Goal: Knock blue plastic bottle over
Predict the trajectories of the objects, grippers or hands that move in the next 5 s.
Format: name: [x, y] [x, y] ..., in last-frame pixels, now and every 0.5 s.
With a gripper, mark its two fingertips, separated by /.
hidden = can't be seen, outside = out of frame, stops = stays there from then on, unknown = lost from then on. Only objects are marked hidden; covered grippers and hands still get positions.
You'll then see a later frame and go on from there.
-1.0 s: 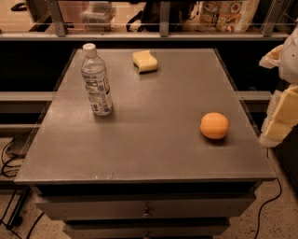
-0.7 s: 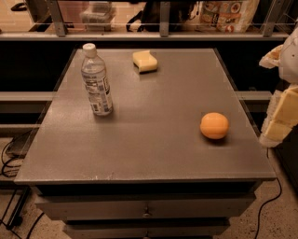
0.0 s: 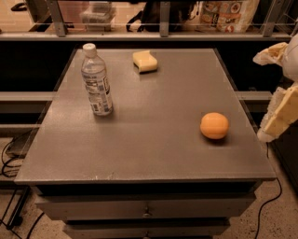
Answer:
robot gripper: [262, 137]/[255, 60] [242, 130]/[231, 58] [235, 128]/[224, 57] [222, 125]/[217, 54] [207, 122]/[205, 53] [191, 118]/[191, 52] [175, 115]/[177, 52] [151, 112]/[154, 52] [127, 109]/[131, 53] [110, 106]/[115, 55] [93, 103]/[99, 56]

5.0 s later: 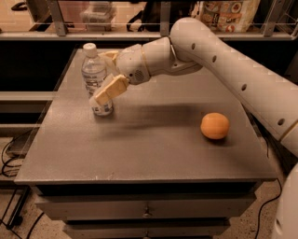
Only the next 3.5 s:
clear plastic water bottle: [97, 82] [97, 83] [107, 78] [125, 75] [141, 77] [149, 78] [143, 76] [136, 73]
robot gripper: [93, 103]/[99, 56] [85, 93]/[92, 62] [94, 84]/[100, 61] [113, 83]/[116, 60] [132, 86]/[132, 63] [140, 89]/[139, 66] [143, 95]/[138, 63] [144, 101]/[136, 59]

